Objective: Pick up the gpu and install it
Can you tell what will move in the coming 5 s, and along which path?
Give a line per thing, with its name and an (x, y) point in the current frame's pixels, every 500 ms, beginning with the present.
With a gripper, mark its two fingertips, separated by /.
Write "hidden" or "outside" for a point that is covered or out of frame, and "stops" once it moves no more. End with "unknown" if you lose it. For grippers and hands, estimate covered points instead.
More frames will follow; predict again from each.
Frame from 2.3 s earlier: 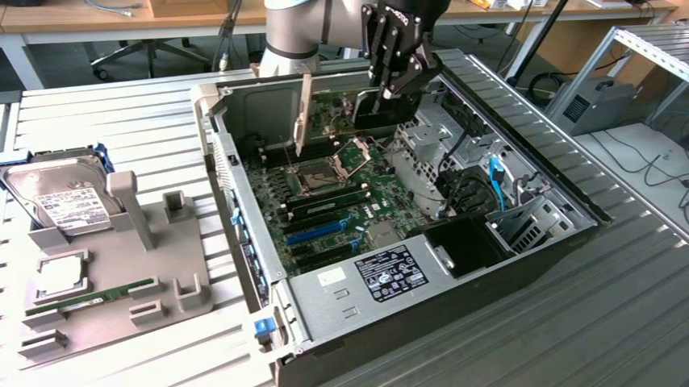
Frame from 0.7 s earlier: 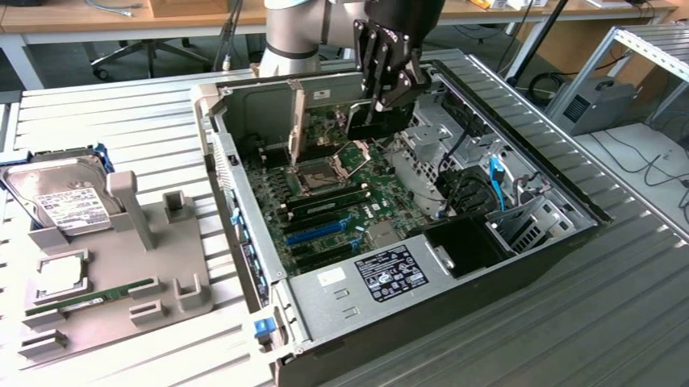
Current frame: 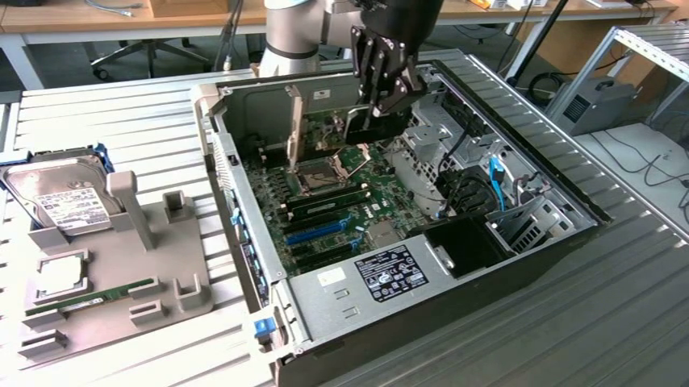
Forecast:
graphics card: (346, 128) (343, 135) (340, 142) (339, 146) (339, 149) (338, 152) (338, 155) (337, 159) (337, 161) (338, 164) (339, 168)
gripper: (366, 114)/(371, 122) (362, 122)/(368, 131) (360, 128)/(366, 137) (359, 134)/(364, 143) (358, 137)/(363, 146) (357, 140)/(362, 148) (356, 142)/(362, 151) (355, 146)/(361, 154) (355, 148)/(360, 156) (357, 151)/(362, 160) (359, 154)/(364, 163)

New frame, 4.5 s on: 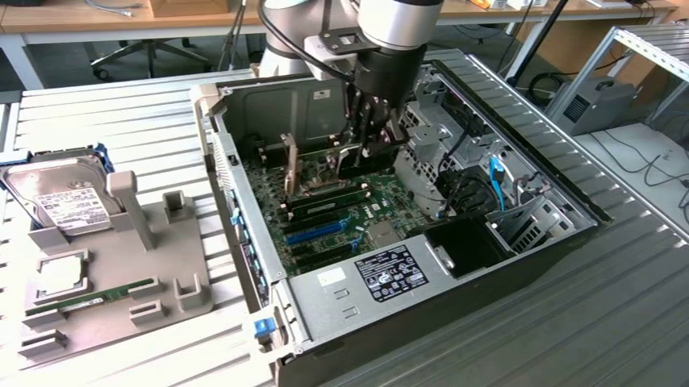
graphics card: (338, 164) (339, 168) (340, 171) (340, 173) (340, 175) (340, 177) (340, 180) (340, 182) (339, 186) stops
gripper: (357, 151)/(362, 160) (359, 154)/(364, 163) (360, 157)/(366, 166) (361, 160)/(367, 169) (361, 160)/(367, 169) (361, 161)/(366, 171) (360, 166)/(365, 175) (359, 170)/(364, 178) (357, 173)/(362, 182) stops

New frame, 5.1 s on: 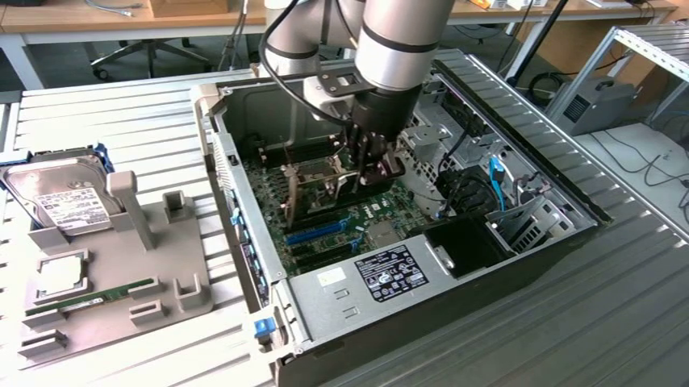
graphics card: (337, 189) (332, 190) (328, 191) (327, 193) (326, 195) (325, 198) (323, 200) (321, 201) stops
gripper: (355, 176)/(360, 185) (350, 177)/(355, 186) (346, 178)/(351, 187) (346, 180)/(350, 189) (345, 182)/(350, 191) (344, 185)/(348, 194) (342, 187)/(347, 196) (341, 188)/(346, 197) stops

